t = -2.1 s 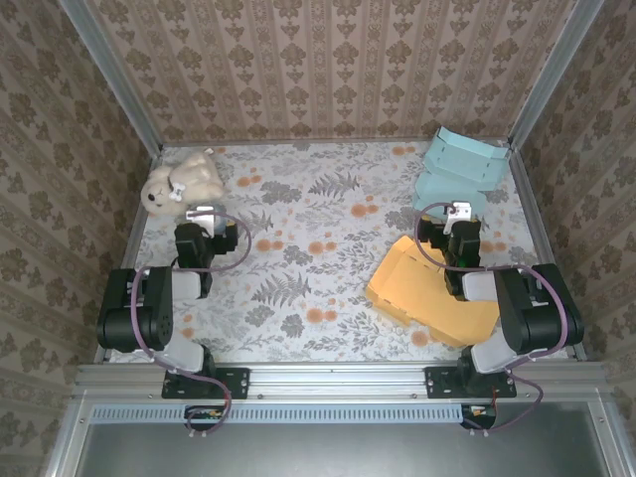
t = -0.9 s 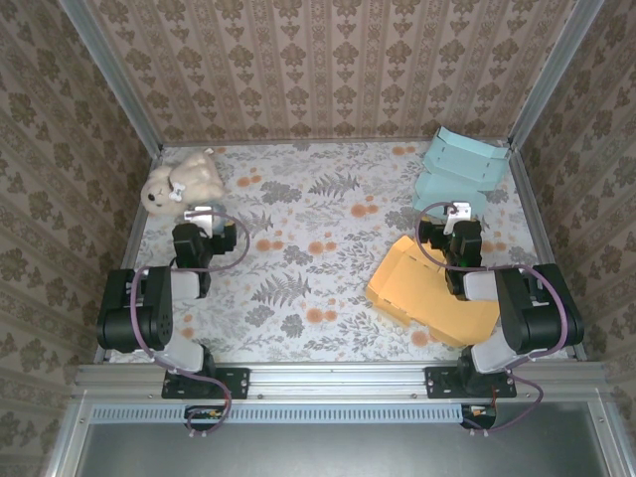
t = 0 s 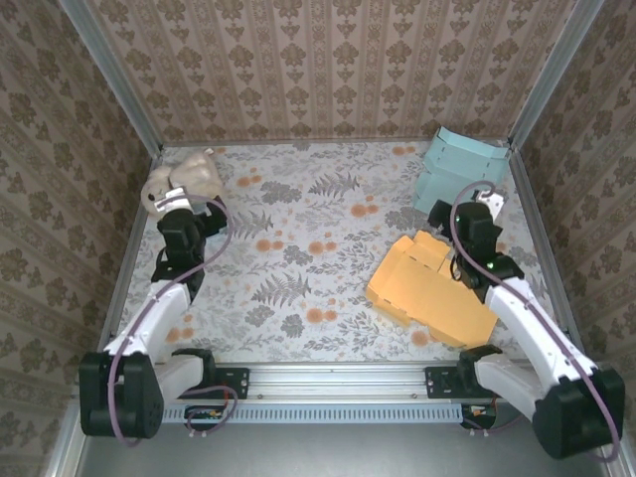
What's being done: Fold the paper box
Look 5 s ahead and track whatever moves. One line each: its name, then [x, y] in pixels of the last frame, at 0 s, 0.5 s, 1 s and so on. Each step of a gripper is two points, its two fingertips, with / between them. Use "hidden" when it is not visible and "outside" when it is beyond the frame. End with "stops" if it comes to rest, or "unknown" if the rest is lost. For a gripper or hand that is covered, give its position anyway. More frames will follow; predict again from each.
orange paper box: [433, 290] [433, 290] [428, 287] [407, 272] [382, 259] [378, 256] [378, 256] [379, 256] [379, 256] [380, 257] [367, 266]
robot's left gripper: [177, 214]/[211, 200] [238, 248]/[272, 240] [247, 257]/[281, 252] [249, 259]/[283, 255] [247, 265]/[281, 258] [283, 253]/[315, 242] [297, 264]/[321, 254] [312, 261]/[330, 253] [318, 267]/[333, 261] [323, 265]/[331, 261] [311, 256]/[311, 256]
robot's right gripper: [444, 206]/[480, 222] [409, 267]/[444, 277] [391, 294]/[424, 302] [362, 260]/[389, 275] [354, 238]/[383, 251] [396, 262]/[431, 266] [409, 274]/[445, 276] stops

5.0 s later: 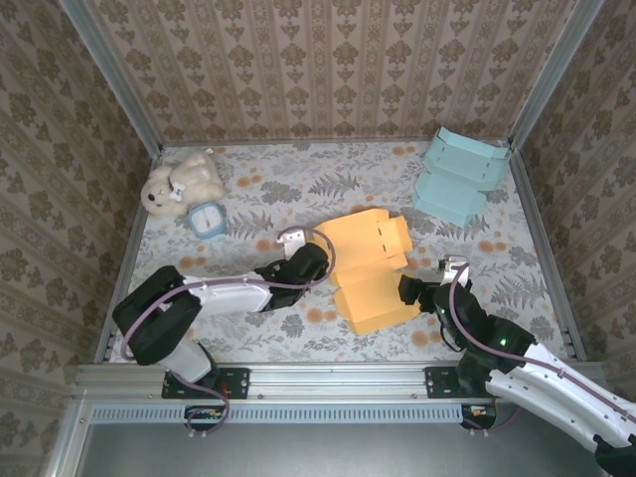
orange paper box: [367, 266] [345, 251] [316, 256] [317, 261] [318, 263] [318, 264] [317, 265] [316, 264] [323, 263] [329, 268] [327, 266]
robot's left gripper: [312, 256]/[312, 256] [294, 232]/[294, 232] [260, 241]/[260, 241] [260, 242]/[260, 242] [263, 244]/[263, 244] [263, 244]/[263, 244] [264, 244]/[264, 244] [251, 242]/[259, 244] [259, 242]/[262, 241] [304, 234]/[305, 234] [283, 227]/[284, 227]
robot's right gripper: [407, 275]/[443, 276] [403, 279]/[436, 276] [378, 240]/[403, 225] [342, 225]/[348, 200] [342, 223]/[343, 203] [338, 222]/[338, 211] [339, 223]/[339, 218] [342, 218]/[342, 217] [351, 225]/[351, 224] [362, 231]/[362, 231] [360, 232]/[360, 231]

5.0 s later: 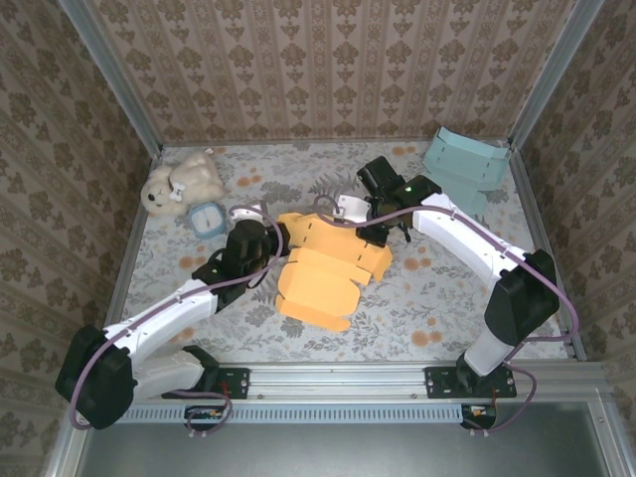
orange paper box: [327, 266] [325, 270] [326, 273] [327, 276] [327, 275] [326, 274] [326, 272] [327, 271] [326, 270] [328, 271] [328, 280]
robot's left gripper: [283, 227]/[284, 227] [284, 224]/[285, 223] [314, 226]/[315, 226] [307, 226]/[307, 226] [291, 243]/[291, 243] [281, 250]/[281, 250] [282, 260]/[282, 260] [286, 262]/[286, 262] [300, 259]/[301, 259] [300, 255]/[300, 255] [270, 260]/[271, 260]

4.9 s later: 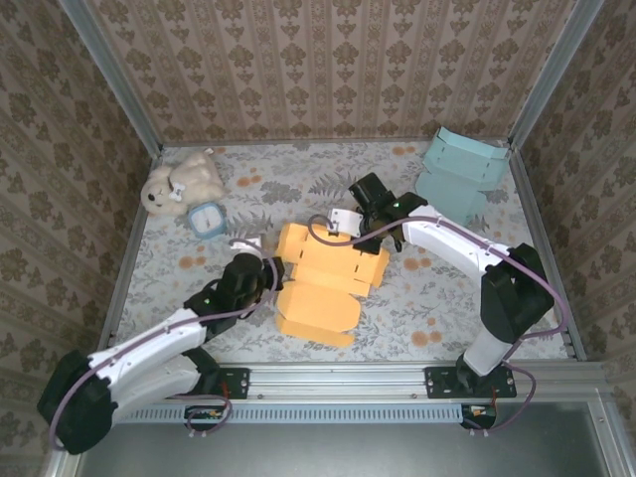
orange paper box: [327, 279] [332, 281] [338, 286] [343, 288] [346, 289] [340, 281] stops
robot's left gripper: [278, 259]/[279, 259] [253, 266]/[255, 265] [253, 268]/[255, 267] [263, 269]/[265, 269] [264, 268]/[266, 268] [267, 266]/[270, 266] [268, 269]/[270, 269] [275, 265]/[277, 265] [283, 267]/[288, 268] [276, 266]/[281, 267] [279, 275]/[285, 276]

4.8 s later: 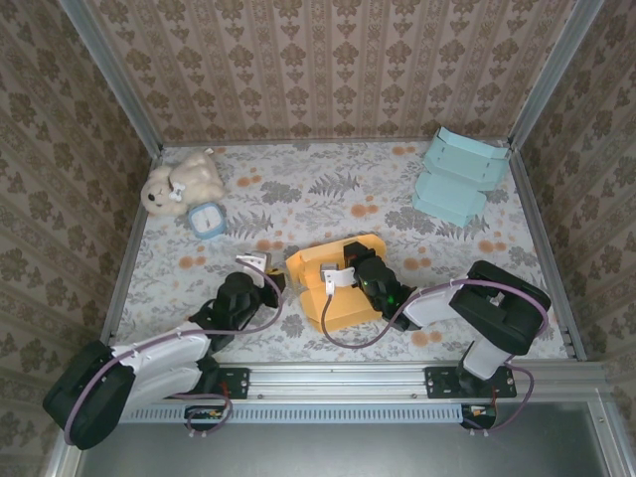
robot's left gripper: [276, 271]/[282, 272] [286, 279]/[292, 282] [289, 277]/[296, 280] [297, 276]/[304, 279] [304, 275]/[310, 278] [311, 271]/[316, 274] [310, 267]/[316, 269] [310, 261]/[317, 264] [309, 257]/[319, 261] [301, 253]/[313, 260] [276, 248]/[291, 256]

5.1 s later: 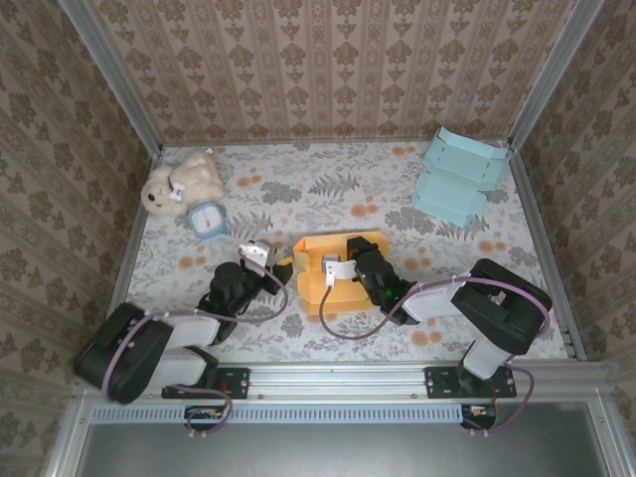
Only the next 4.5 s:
robot's left gripper: [276, 250]/[291, 258] [288, 248]/[300, 259] [304, 247]/[316, 257] [310, 239]/[322, 247] [308, 241]/[315, 245] [304, 240]/[310, 242] [301, 244]/[311, 246] [292, 250]/[307, 254] [300, 251]/[311, 255] [303, 243]/[304, 243]

